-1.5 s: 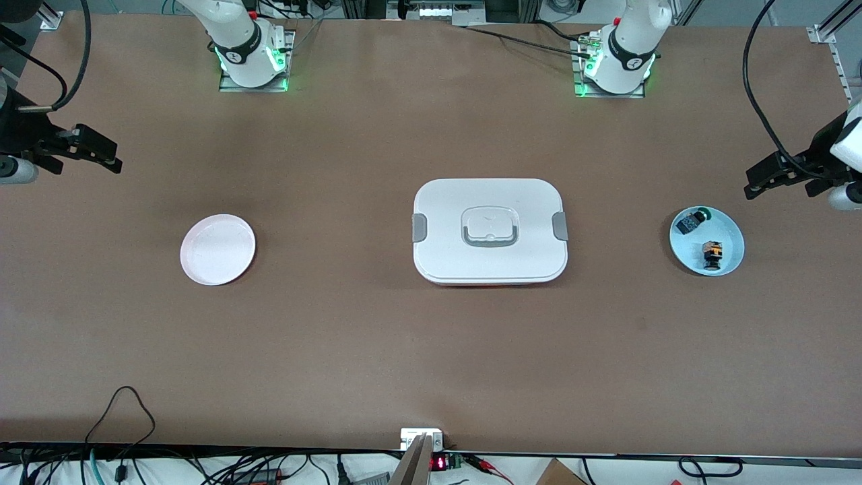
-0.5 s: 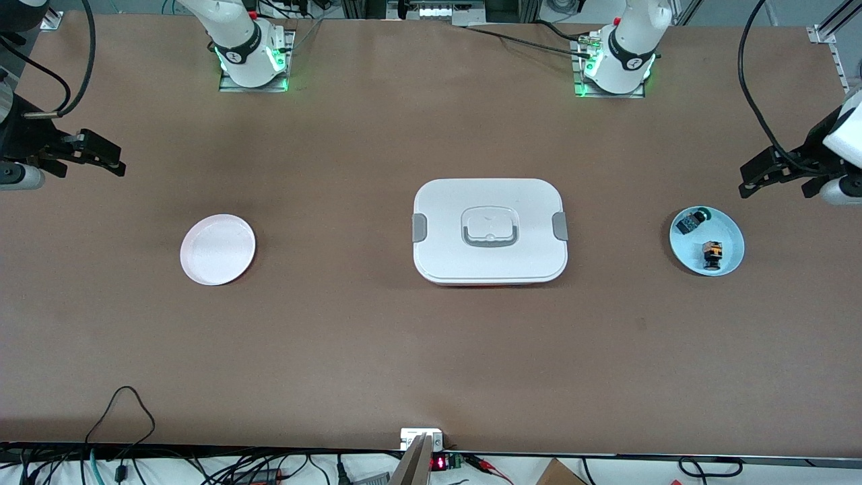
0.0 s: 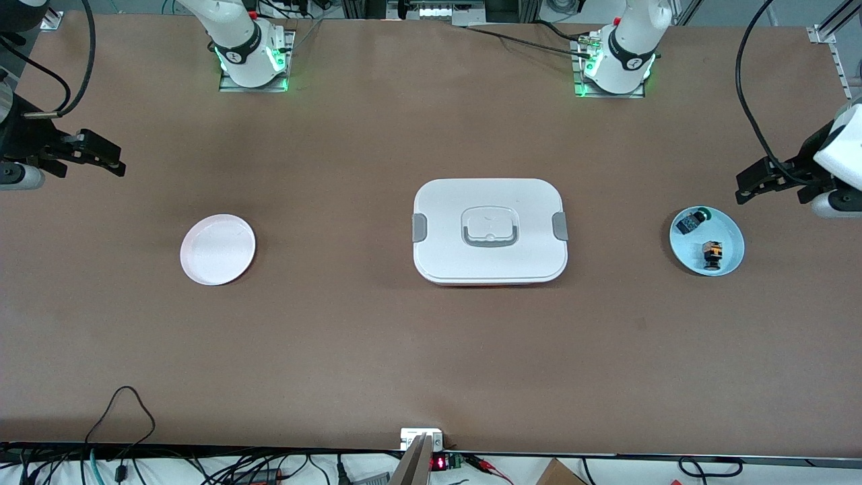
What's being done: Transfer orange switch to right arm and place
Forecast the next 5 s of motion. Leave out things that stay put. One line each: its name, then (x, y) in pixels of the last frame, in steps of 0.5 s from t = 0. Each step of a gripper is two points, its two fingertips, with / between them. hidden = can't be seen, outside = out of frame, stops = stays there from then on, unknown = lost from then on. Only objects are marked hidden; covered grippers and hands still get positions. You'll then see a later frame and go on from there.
robot's left gripper: (739, 199)/(796, 198) (727, 197)/(780, 203) (727, 204)/(772, 222) (709, 207)/(742, 235) (707, 219)/(726, 254) (715, 235)/(723, 271) (715, 237)/(715, 272) (715, 230)/(716, 265) (716, 235)/(718, 270) stops
robot's right gripper: (66, 173)/(120, 172) (66, 174)/(120, 173) (65, 174)/(119, 173) (75, 174)/(128, 173) (127, 176)/(171, 168) (158, 182)/(196, 171) (235, 180)/(251, 163) (271, 195)/(269, 181) (325, 196)/(317, 180) (400, 178)/(401, 159) (425, 180)/(425, 165)

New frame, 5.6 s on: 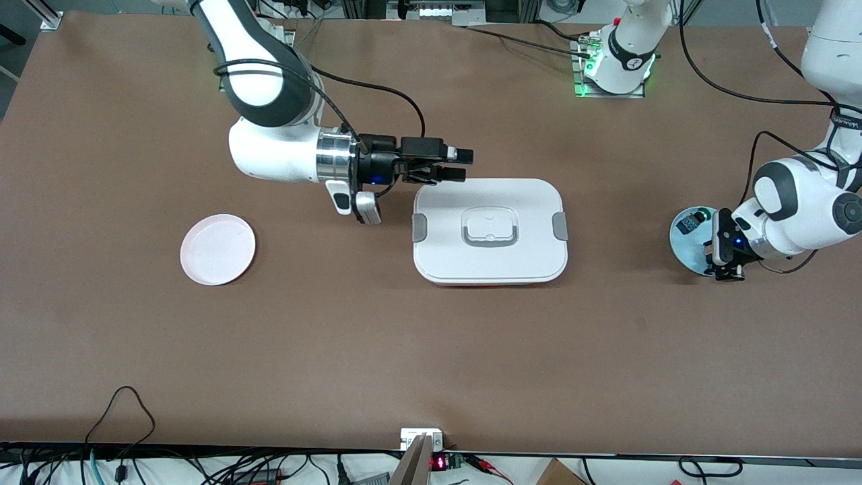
orange and black switch: (713, 255) (707, 255) (676, 247) (608, 216) (540, 181) (492, 175) (473, 186) (462, 189) stops
robot's left gripper: (707, 247)/(708, 272) (707, 249)/(706, 274) (672, 243)/(669, 271) (603, 198)/(594, 231) (540, 157)/(526, 196) (492, 149)/(479, 189) (465, 166)/(456, 207) stops
robot's right gripper: (466, 175)/(474, 159) (480, 171)/(485, 156) (478, 176)/(482, 157) (474, 181)/(478, 160) (473, 182)/(478, 161) (473, 184)/(478, 166) (473, 180)/(476, 173) (465, 187)/(467, 184) (464, 190)/(465, 188) stops

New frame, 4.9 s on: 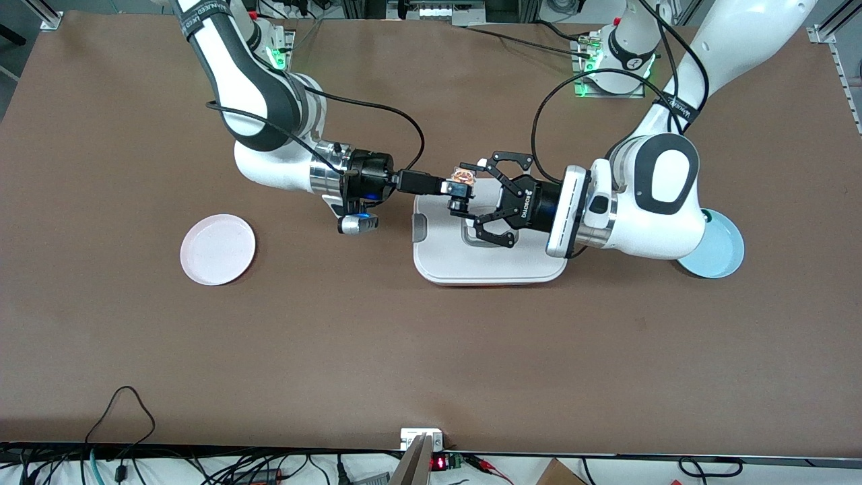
orange and black switch: (462, 189) (460, 189) (451, 195) (371, 215) (293, 221) hidden hidden (204, 249) (215, 246) stops
robot's left gripper: (459, 168)/(451, 210) (470, 167)/(460, 222) (577, 186)/(564, 243) (664, 182)/(647, 239) (711, 169)/(693, 223) (690, 140)/(689, 194) (689, 169)/(715, 213) (750, 170)/(799, 203) (742, 166)/(798, 177) (731, 162)/(785, 160) (731, 182)/(785, 180)
robot's right gripper: (470, 191)/(470, 191) (471, 190)/(470, 190) (461, 197)/(462, 195) (378, 222)/(382, 217) (295, 221)/(303, 215) (217, 227)/(227, 216) (184, 256)/(190, 243) (200, 256)/(203, 244) (212, 254)/(215, 242) (217, 253)/(219, 241) (212, 261)/(218, 237)

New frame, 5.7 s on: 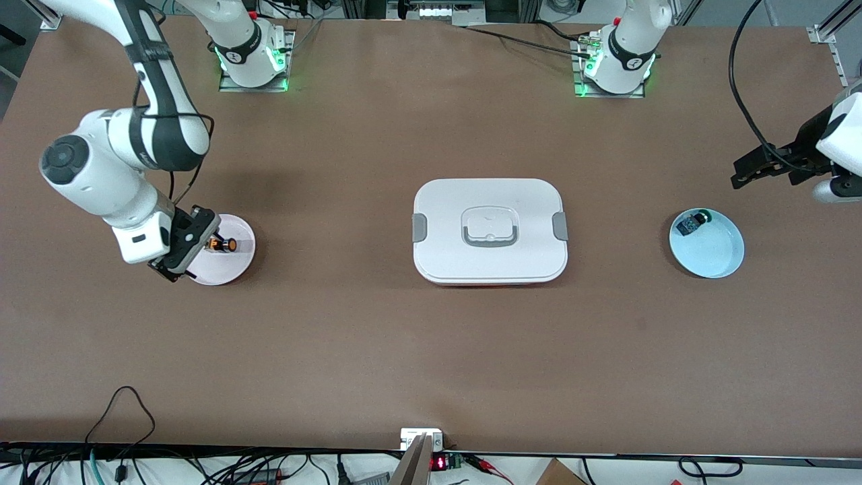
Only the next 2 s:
robot's right gripper: (191, 276)/(216, 242) (183, 237)/(222, 219) (134, 187)/(181, 186) (56, 186)/(110, 189) (65, 179)/(118, 181)

